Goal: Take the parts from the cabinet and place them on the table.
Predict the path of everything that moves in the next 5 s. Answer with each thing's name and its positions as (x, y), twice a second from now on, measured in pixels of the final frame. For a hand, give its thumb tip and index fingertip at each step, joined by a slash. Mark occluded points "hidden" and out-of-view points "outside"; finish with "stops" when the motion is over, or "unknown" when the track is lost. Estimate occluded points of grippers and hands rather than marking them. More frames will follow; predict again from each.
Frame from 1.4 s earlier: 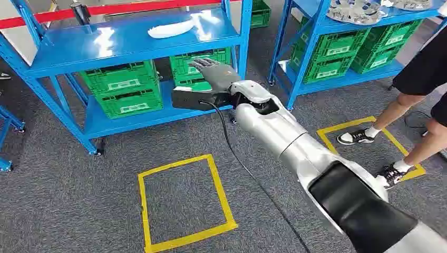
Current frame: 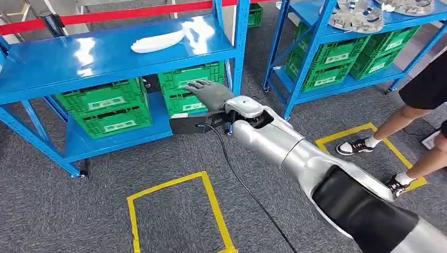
white curved plastic part: (159, 42) (157, 62) (156, 82) (154, 101) (152, 125) (149, 148) (159, 170) (149, 196) (144, 212) stops
right grey robot hand: (198, 109)/(184, 87) (190, 116)/(176, 91) (183, 123)/(167, 95) (175, 130)/(159, 99) (172, 134)/(157, 105) (169, 139)/(155, 110) (165, 143)/(151, 110) (150, 171)/(133, 139) (139, 193)/(120, 163) (134, 207)/(113, 178) (130, 229)/(106, 201)

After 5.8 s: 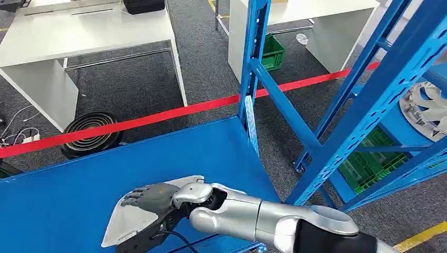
white curved plastic part: (147, 210) (148, 205) (146, 196) (145, 192) (109, 176) (83, 170) (82, 167) (85, 164) (89, 161) (106, 158) (114, 157)
right grey robot hand: (138, 231)/(121, 204) (143, 219)/(135, 194) (144, 211)/(146, 193) (143, 206)/(147, 189) (122, 189)/(115, 169) (107, 186)/(97, 162) (106, 184)/(97, 159) (108, 183)/(101, 156) (111, 181)/(105, 154) (124, 177)/(120, 151) (130, 176)/(127, 151)

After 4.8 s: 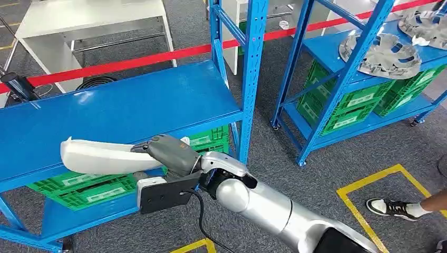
white curved plastic part: (119, 156) (108, 160) (97, 163) (87, 167) (111, 166) (133, 165) (148, 162) (154, 153) (157, 148) (160, 143) (165, 140)
right grey robot hand: (133, 174)/(131, 150) (125, 178)/(122, 153) (116, 182)/(114, 156) (107, 187)/(105, 159) (127, 184)/(125, 158) (144, 182)/(142, 157) (161, 180)/(158, 155) (168, 171)/(167, 147) (170, 167)/(173, 143) (172, 163)/(178, 139) (175, 161)/(184, 137)

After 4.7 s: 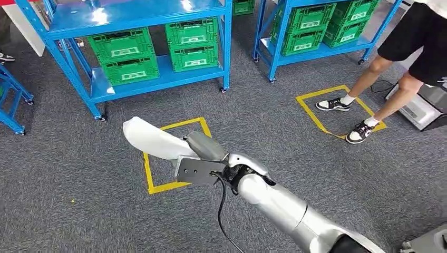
white curved plastic part: (161, 141) (168, 140) (175, 139) (176, 139) (174, 140) (175, 146) (180, 155) (180, 155) (180, 155) (179, 153) (175, 146)
right grey robot hand: (172, 161)/(180, 138) (177, 160)/(187, 137) (182, 159)/(194, 137) (183, 160)/(196, 137) (180, 163)/(196, 139) (182, 168)/(197, 144) (187, 176)/(199, 152) (187, 177)/(200, 152) (187, 178)/(201, 153) (186, 175)/(200, 151) (182, 167)/(195, 143)
left black robot hand: outside outside outside outside outside (390, 131)/(377, 136) (350, 110)/(339, 117) (315, 98)/(306, 105) (280, 86)/(273, 94) (242, 79)/(237, 88) (206, 78)/(202, 88)

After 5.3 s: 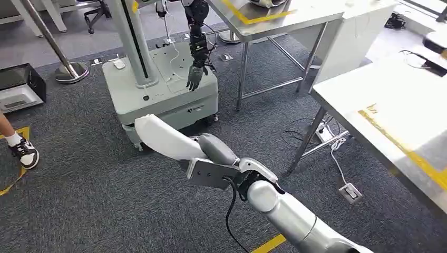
white curved plastic part: (170, 140) (163, 136) (181, 133) (194, 136) (200, 136) (206, 133) (207, 118) (209, 105) (211, 100) (215, 96) (220, 84)
white curved plastic part: hidden (441, 102) (412, 85) (367, 64) (325, 51) (280, 42) (242, 36) (209, 34) (206, 35) (196, 40) (192, 60)
right grey robot hand: (179, 161)/(192, 138) (174, 159)/(186, 134) (187, 156)/(203, 133) (198, 159)/(216, 137) (203, 159)/(222, 139) (209, 157)/(227, 135) (210, 143)/(230, 120) (209, 129)/(232, 108) (212, 126)/(235, 105) (217, 122)/(241, 102) (224, 108)/(243, 89)
left black robot hand: (189, 78)/(186, 87) (149, 87)/(149, 97) (118, 95)/(119, 106) (76, 114)/(80, 124) (38, 134)/(44, 145) outside outside outside outside outside outside

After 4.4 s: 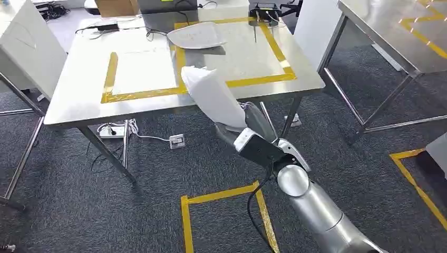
white curved plastic part: (214, 99) (219, 86) (223, 73) (224, 84) (222, 111) (228, 122) (224, 112) (218, 97) (217, 83) (216, 69) (206, 58)
white curved plastic part: (197, 36) (193, 56) (189, 77) (186, 91) (183, 99) (189, 99) (185, 91) (180, 80) (182, 68) (184, 55) (178, 46)
right grey robot hand: (215, 124)/(240, 104) (222, 111)/(243, 91) (230, 97)/(245, 79) (232, 88)/(241, 68) (230, 81)/(234, 59) (227, 66)/(221, 40) (263, 95)/(236, 49) (286, 127)/(250, 68) (284, 138)/(250, 79) (282, 150)/(250, 90) (269, 152)/(246, 106)

